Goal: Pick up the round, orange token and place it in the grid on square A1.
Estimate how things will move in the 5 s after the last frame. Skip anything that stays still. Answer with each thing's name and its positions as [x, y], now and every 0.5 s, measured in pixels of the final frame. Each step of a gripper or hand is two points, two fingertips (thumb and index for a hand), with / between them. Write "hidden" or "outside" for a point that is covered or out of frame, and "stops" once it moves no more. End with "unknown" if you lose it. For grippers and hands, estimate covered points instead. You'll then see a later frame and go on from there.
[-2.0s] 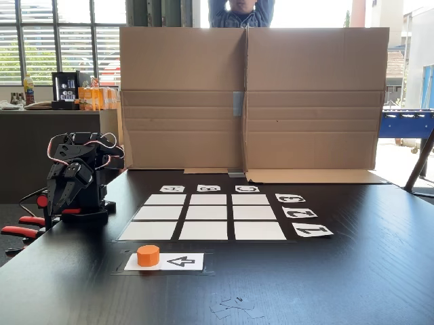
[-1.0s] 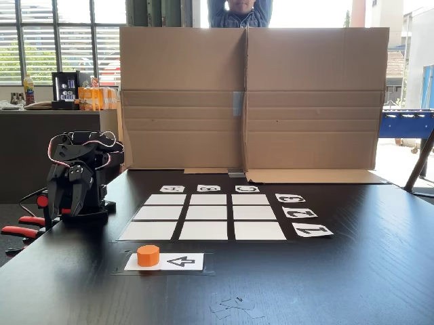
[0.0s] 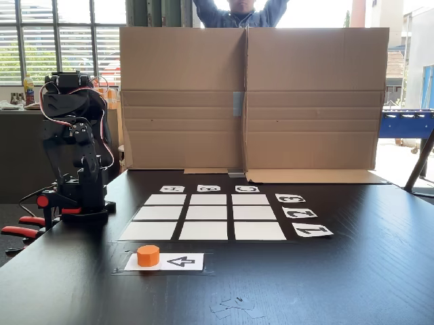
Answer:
orange token: [148, 255] [148, 255] [148, 255] [148, 255] [148, 255] [148, 255] [148, 255] [147, 256] [147, 256] [147, 236] [135, 176]
black robot gripper: [61, 184]/[94, 181] [83, 203]/[116, 198] [104, 222]/[138, 216] [125, 241]/[161, 233] [129, 248]/[163, 239] [132, 255]/[165, 245] [134, 259]/[166, 249] [134, 260]/[163, 252] [134, 260]/[161, 254] [134, 239]/[161, 234] [123, 179]/[148, 175]

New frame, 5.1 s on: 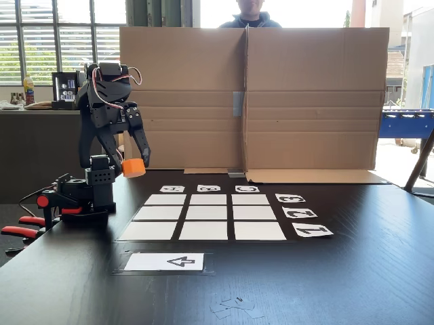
orange token: [134, 168] [124, 157] [127, 182] [131, 202] [136, 214] [139, 221] [144, 224] [148, 224] stops
black robot gripper: [121, 171]/[146, 167] [113, 161]/[136, 156] [116, 185]/[137, 180] [123, 205]/[142, 199] [126, 217]/[146, 211] [129, 224]/[149, 218] [134, 225]/[153, 219] [138, 225]/[157, 219] [139, 226]/[160, 218] [140, 224]/[173, 209] [130, 198]/[170, 183]

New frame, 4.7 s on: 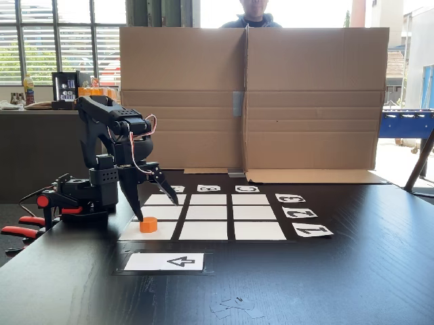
black robot gripper: [142, 221]/[178, 205] [119, 178]/[162, 164] [88, 156]/[126, 147] [56, 160]/[80, 158] [53, 186]/[73, 183] [49, 197]/[64, 195] [47, 201]/[56, 200] [45, 201]/[52, 201] stops
human hand: outside outside outside outside outside outside outside outside [119, 91]/[112, 97] [100, 91]/[93, 96] [86, 90]/[79, 95]

